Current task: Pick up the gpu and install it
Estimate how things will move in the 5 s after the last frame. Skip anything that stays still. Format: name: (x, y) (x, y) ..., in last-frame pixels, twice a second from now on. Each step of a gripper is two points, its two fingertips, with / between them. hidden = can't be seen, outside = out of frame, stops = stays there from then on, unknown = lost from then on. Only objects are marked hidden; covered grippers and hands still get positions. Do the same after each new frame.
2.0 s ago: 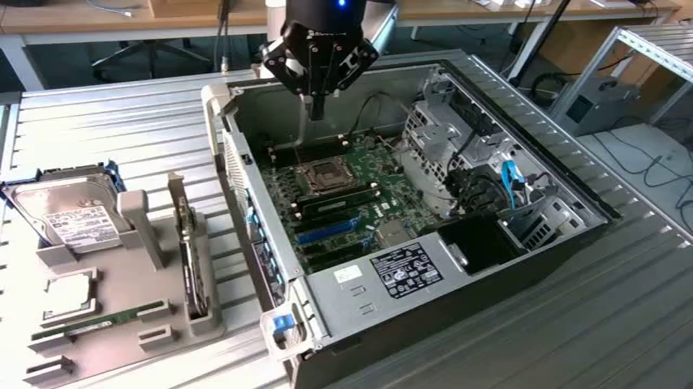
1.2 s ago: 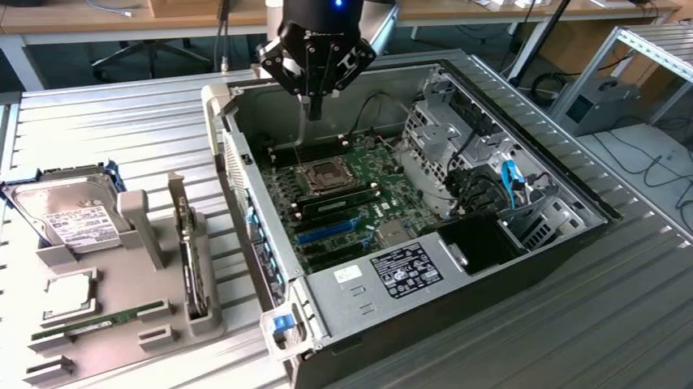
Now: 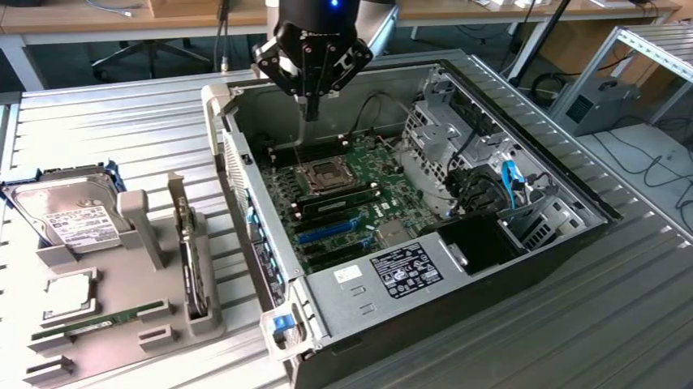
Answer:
gripper: (310, 114)/(310, 114) (309, 114)/(309, 114) (309, 114)/(308, 114) (307, 115)/(307, 115) (306, 115)/(305, 115) (304, 115)/(304, 115) (303, 115)/(302, 115) (301, 116)/(301, 116) (299, 116)/(299, 116) stops

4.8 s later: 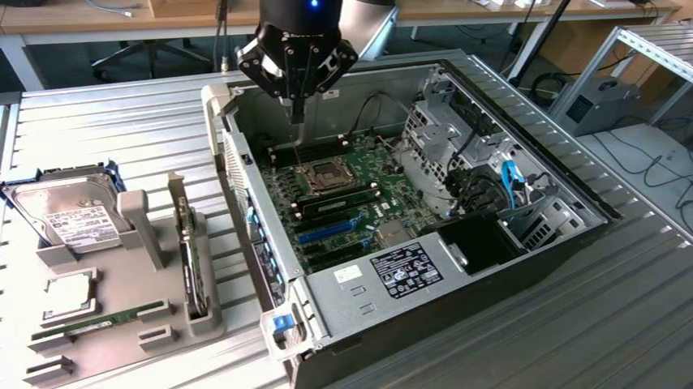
gripper: (296, 117)/(296, 117) (294, 117)/(294, 117) (292, 117)/(292, 117) (290, 118)/(290, 118) (288, 118)/(288, 118) (277, 120)/(276, 120) (267, 122)/(266, 122) (265, 122)/(264, 122) stops

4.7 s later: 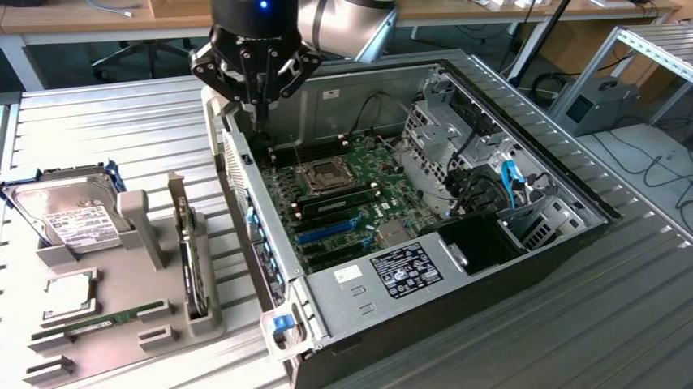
gripper: (262, 123)/(261, 123) (260, 123)/(260, 123) (258, 124)/(257, 124) (255, 124)/(255, 124) (252, 125)/(252, 125) (250, 125)/(250, 125) (248, 125)/(248, 125) (247, 126)/(246, 126) (245, 126)/(244, 126) stops

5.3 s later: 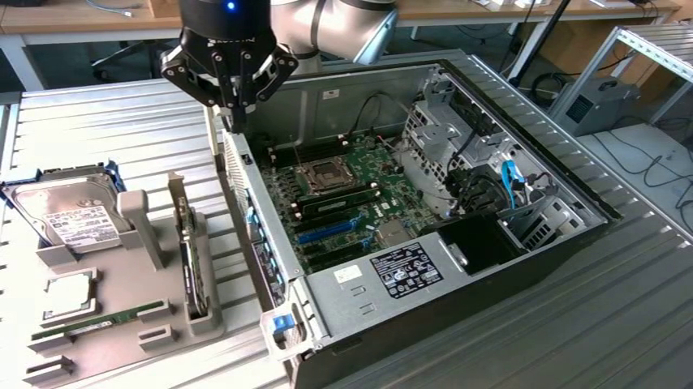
gripper: (240, 127)/(240, 127) (239, 127)/(239, 127) (238, 127)/(238, 127) (237, 128)/(236, 128) (235, 128)/(235, 128) (232, 128)/(231, 129) (229, 129)/(228, 129) (227, 129)/(227, 129) stops

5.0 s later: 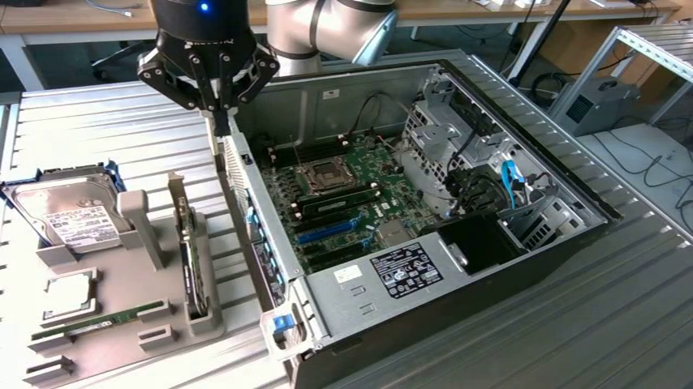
gripper: (223, 130)/(223, 130) (220, 131)/(220, 131) (218, 131)/(217, 131) (218, 131)/(217, 131) (216, 131)/(216, 131) (215, 132)/(214, 132) (214, 132)/(213, 132) (210, 133)/(210, 133) stops

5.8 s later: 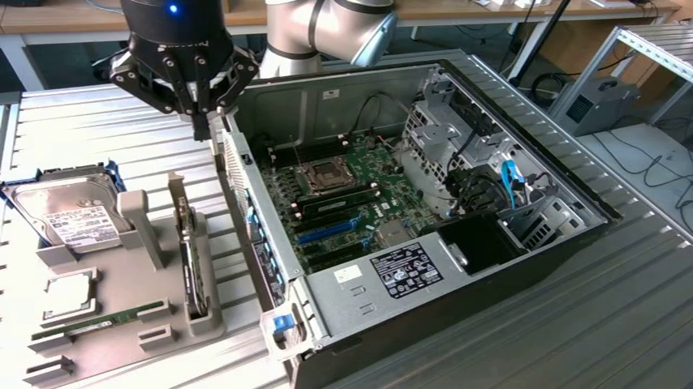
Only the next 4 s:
gripper: (204, 134)/(203, 134) (203, 134)/(202, 134) (201, 135)/(200, 135) (199, 135)/(198, 135) (197, 136)/(197, 136) (196, 136)/(195, 136) (194, 136)/(194, 136) stops

